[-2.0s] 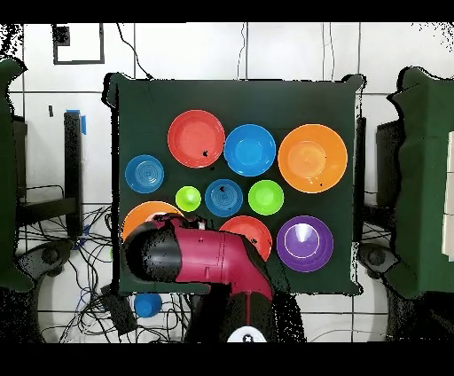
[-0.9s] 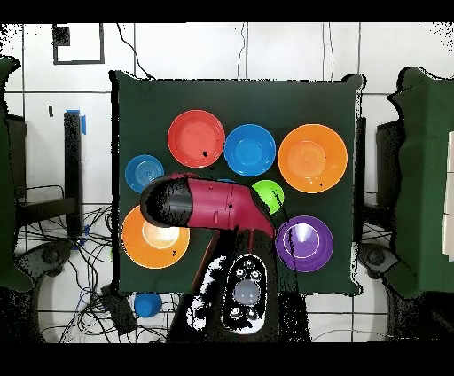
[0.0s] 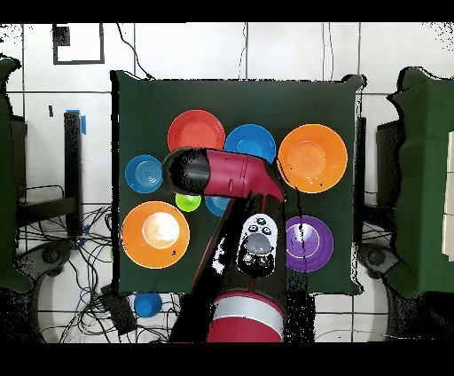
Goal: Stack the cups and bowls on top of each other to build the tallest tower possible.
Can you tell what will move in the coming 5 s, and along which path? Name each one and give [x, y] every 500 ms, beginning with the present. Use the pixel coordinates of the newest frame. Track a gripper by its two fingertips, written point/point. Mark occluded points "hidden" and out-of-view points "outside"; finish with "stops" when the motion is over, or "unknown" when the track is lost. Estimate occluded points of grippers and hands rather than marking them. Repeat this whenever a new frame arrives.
gripper: [213, 156]/[227, 161] [219, 148]/[231, 155] [225, 134]/[237, 143] [223, 122]/[234, 132] [223, 116]/[232, 126] [229, 114]/[239, 124] [235, 104]/[245, 115] [270, 93]/[279, 106] [297, 108]/[305, 122] [284, 125]/[291, 138] [271, 123]/[279, 135]

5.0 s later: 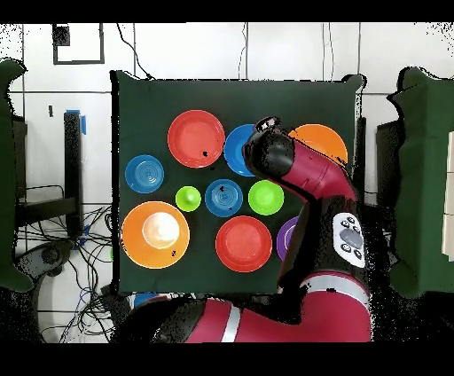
gripper: [274, 124]/[281, 137] [268, 123]/[276, 135] [271, 125]/[280, 136] [286, 134]/[294, 146] [288, 141]/[296, 152] [281, 140]/[290, 151] [279, 138]/[288, 148] [277, 138]/[286, 148] [280, 134]/[290, 143] [283, 134]/[292, 144] [281, 145]/[289, 154]

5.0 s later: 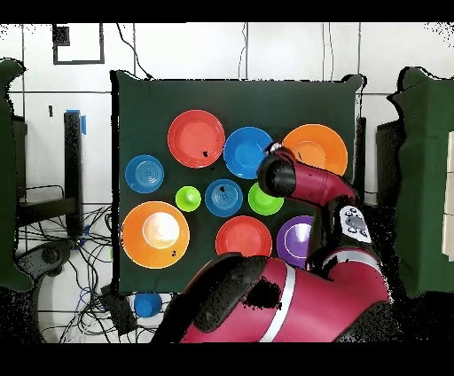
large orange bowl: [313, 158] [313, 164] [314, 166] [314, 167] [314, 166] [316, 167] [320, 168] [322, 166] [326, 163] [318, 155] [305, 144]
gripper: [282, 143]/[290, 152] [284, 143]/[292, 151] [289, 141]/[296, 148] [289, 141]/[296, 148] [288, 143]/[296, 151] [288, 146]/[296, 155] [297, 146]/[299, 149] [303, 144]/[303, 144] [309, 140]/[309, 140] [305, 134]/[305, 134] [286, 124]/[286, 124]

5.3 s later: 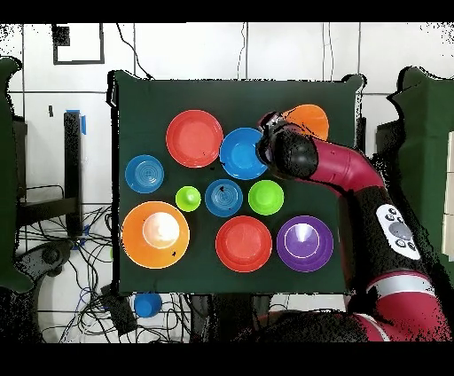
large orange bowl: [297, 137] [290, 128] [287, 108] [284, 83] [269, 73] [252, 72] [246, 81] [247, 88] [244, 90] [240, 88] [238, 87]
gripper: [277, 121]/[277, 121] [273, 112]/[273, 112] [276, 87]/[276, 87] [275, 63]/[275, 63] [258, 58]/[258, 58] [235, 63]/[235, 63] [235, 76]/[235, 76] [238, 84]/[238, 84] [233, 87]/[233, 87] [229, 86]/[229, 86] [228, 84]/[228, 84]

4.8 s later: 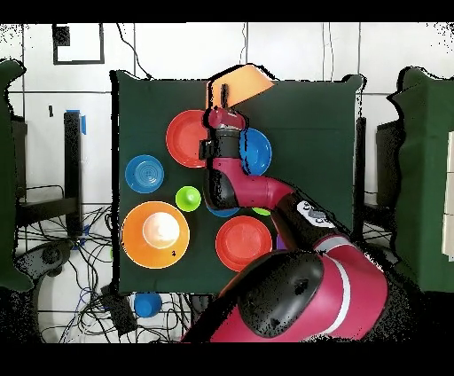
large orange bowl: [238, 87] [238, 87] [238, 90] [230, 102] [219, 110] [217, 108] [226, 95] [247, 75] [248, 68] [234, 83] [234, 83]
gripper: [228, 86]/[228, 86] [228, 85]/[228, 85] [229, 87]/[229, 87] [222, 96]/[222, 96] [212, 103]/[222, 105] [214, 108]/[214, 108] [216, 105]/[216, 105] [228, 83]/[228, 83] [240, 71]/[240, 71] [232, 80]/[234, 80] [227, 79]/[237, 80]

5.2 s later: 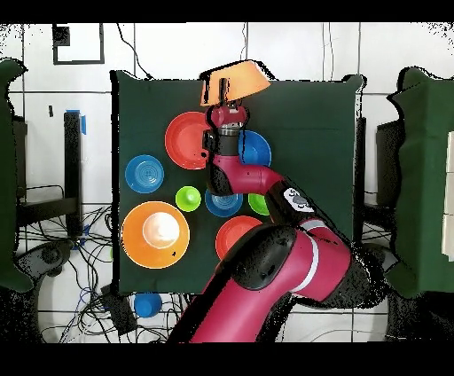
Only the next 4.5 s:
large orange bowl: [235, 83] [238, 91] [233, 88] [225, 91] [201, 90] [185, 96] [177, 83] [174, 45] [189, 30] hidden
gripper: [228, 79]/[238, 79] [228, 78]/[238, 79] [221, 78]/[232, 79] [208, 78]/[219, 79] [189, 79]/[200, 80] [172, 90]/[182, 91] [166, 96]/[176, 97] [166, 94]/[177, 94] [169, 90]/[179, 91] [193, 99]/[202, 106]

